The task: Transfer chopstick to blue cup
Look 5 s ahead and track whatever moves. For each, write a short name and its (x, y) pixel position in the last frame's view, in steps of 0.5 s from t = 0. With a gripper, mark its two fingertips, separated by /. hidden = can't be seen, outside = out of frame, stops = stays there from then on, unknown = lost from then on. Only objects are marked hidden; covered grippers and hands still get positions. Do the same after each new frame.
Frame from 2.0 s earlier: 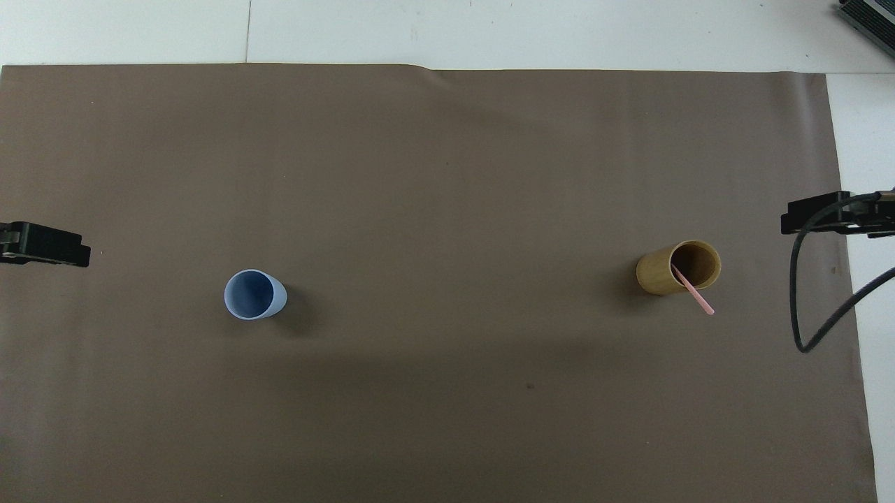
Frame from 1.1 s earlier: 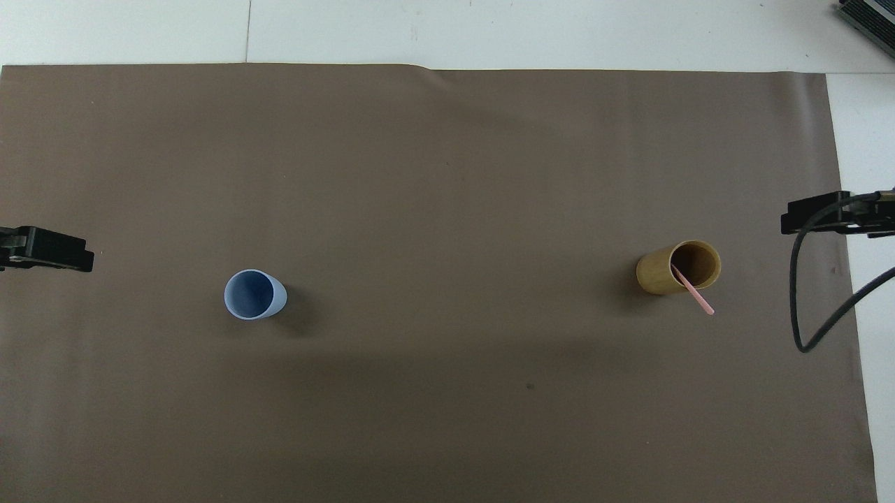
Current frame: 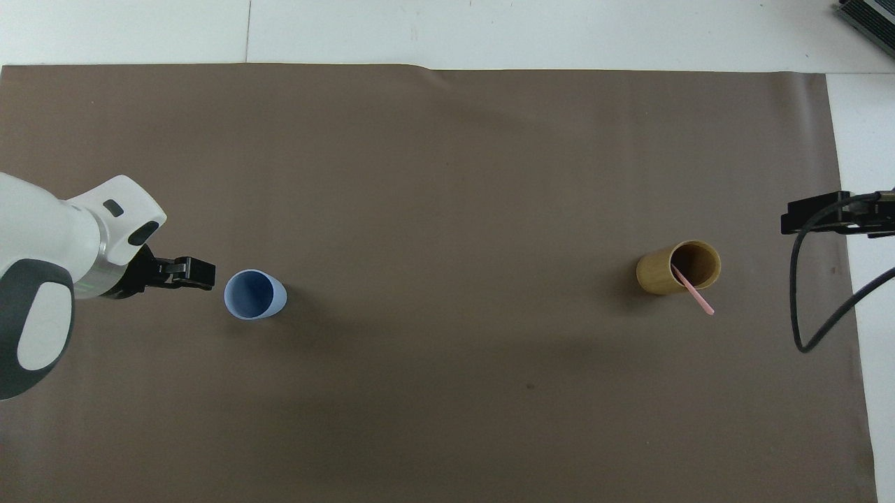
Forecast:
blue cup: (255, 295) (255, 295) (256, 298) (263, 297) (272, 284) (398, 284) (469, 295) (482, 305) (479, 302) stops
robot's left gripper: (208, 280)/(145, 282) (247, 295)/(192, 296) (257, 303)/(219, 303) (239, 301)/(236, 301) (241, 282)/(238, 282) (372, 282)/(369, 282) (446, 291)/(443, 291) (458, 301)/(455, 301) (472, 299)/(441, 298) (398, 236)/(339, 244) (261, 218)/(196, 224)

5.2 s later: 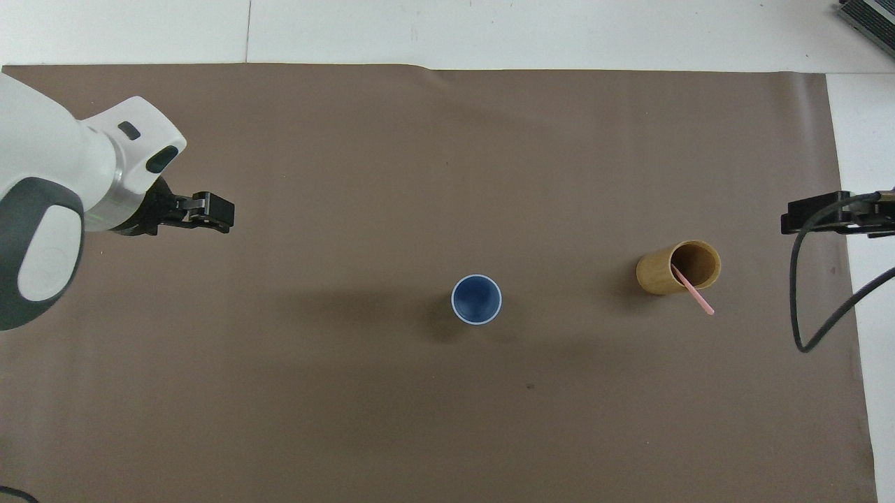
pink chopstick: (688, 284) (688, 284) (688, 284) (688, 284) (688, 284) (686, 280) (683, 274) (695, 285) (588, 294) (503, 305) (487, 308)
robot's left gripper: (222, 224)/(156, 227) (95, 259)/(23, 252) (37, 283)/outside (47, 291)/outside (44, 292)/outside (54, 293)/outside (43, 292)/outside stops
robot's right gripper: (870, 227)/(789, 224) (870, 227)/(789, 224) (870, 227)/(789, 224) (847, 249)/(768, 248) (770, 290)/(706, 289) (717, 306)/(688, 306) (717, 298)/(711, 298) (739, 309)/(733, 307) (573, 321)/(567, 316) (505, 325)/(500, 320) (497, 317)/(493, 313)

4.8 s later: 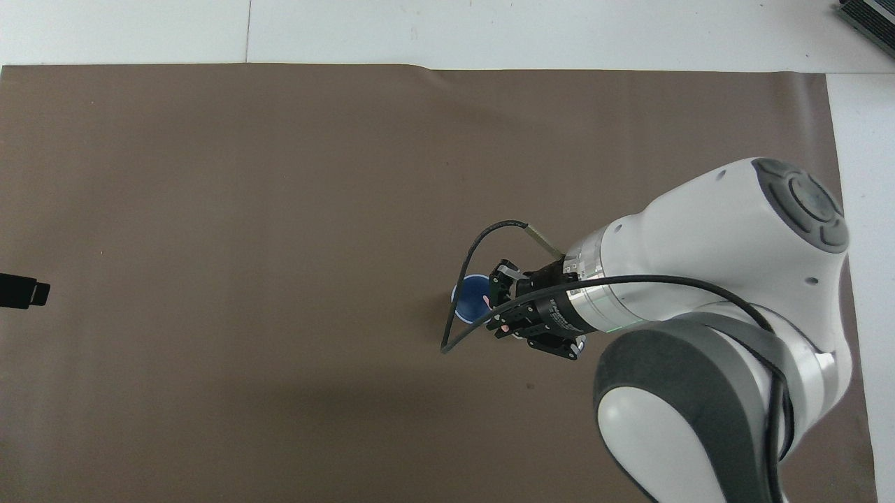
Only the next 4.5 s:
pink chopstick: (491, 310) (483, 306) (463, 326) stops
robot's right gripper: (499, 329)/(495, 324) (490, 310)/(484, 303) (524, 309)/(482, 269) (681, 260)/(616, 235) (813, 262)/(729, 248) (805, 245)/(722, 241) (806, 244)/(722, 240) (806, 244)/(723, 240) (838, 235)/(753, 232) (862, 235)/(777, 232)

